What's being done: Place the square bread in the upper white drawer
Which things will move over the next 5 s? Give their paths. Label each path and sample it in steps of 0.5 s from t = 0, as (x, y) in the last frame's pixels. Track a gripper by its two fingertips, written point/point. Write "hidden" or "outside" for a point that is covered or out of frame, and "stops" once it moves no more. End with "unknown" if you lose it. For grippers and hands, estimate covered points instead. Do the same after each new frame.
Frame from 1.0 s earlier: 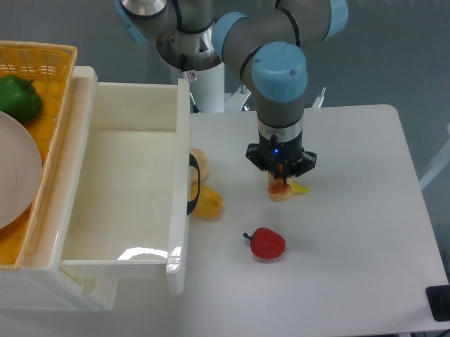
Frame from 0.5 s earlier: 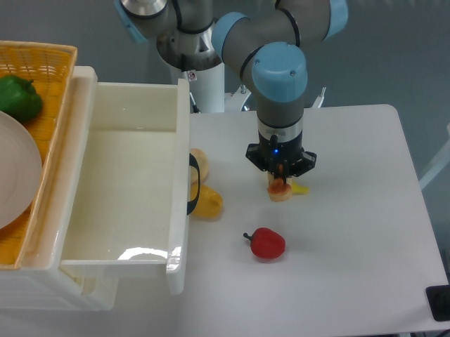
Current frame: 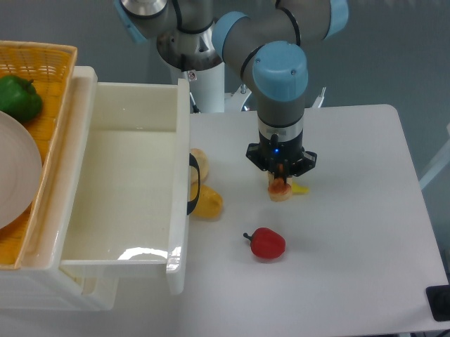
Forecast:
square bread slice: (280, 183) (278, 183) (275, 184) (276, 185) (278, 181) (277, 172) (260, 160) (237, 146) (205, 142) (176, 145) (156, 147)
gripper: (290, 182)/(281, 180) (288, 182)/(278, 180) (284, 183)/(275, 181) (281, 187)/(272, 185) (293, 182)/(283, 181) (287, 168)/(276, 168) (273, 161)/(262, 162) (250, 142)/(239, 142) (212, 141)/(199, 141) (186, 144)/(173, 143) (167, 147)/(154, 145)

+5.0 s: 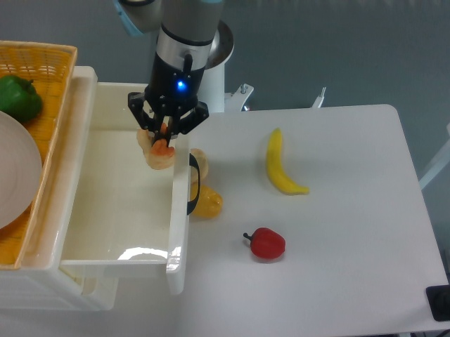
square bread slice: (156, 147) (143, 148) (137, 151) (131, 152) (127, 150) (125, 150) (121, 150) (143, 200) (164, 194) stops
gripper: (167, 147)/(154, 145) (154, 146)/(141, 145) (149, 150)/(132, 147) (146, 152)/(129, 149) (147, 150)/(124, 146) (148, 150)/(123, 146) (148, 150)/(119, 145) (149, 150)/(118, 144) (149, 150)/(118, 144) (148, 148)/(116, 142) (167, 142)/(125, 135)

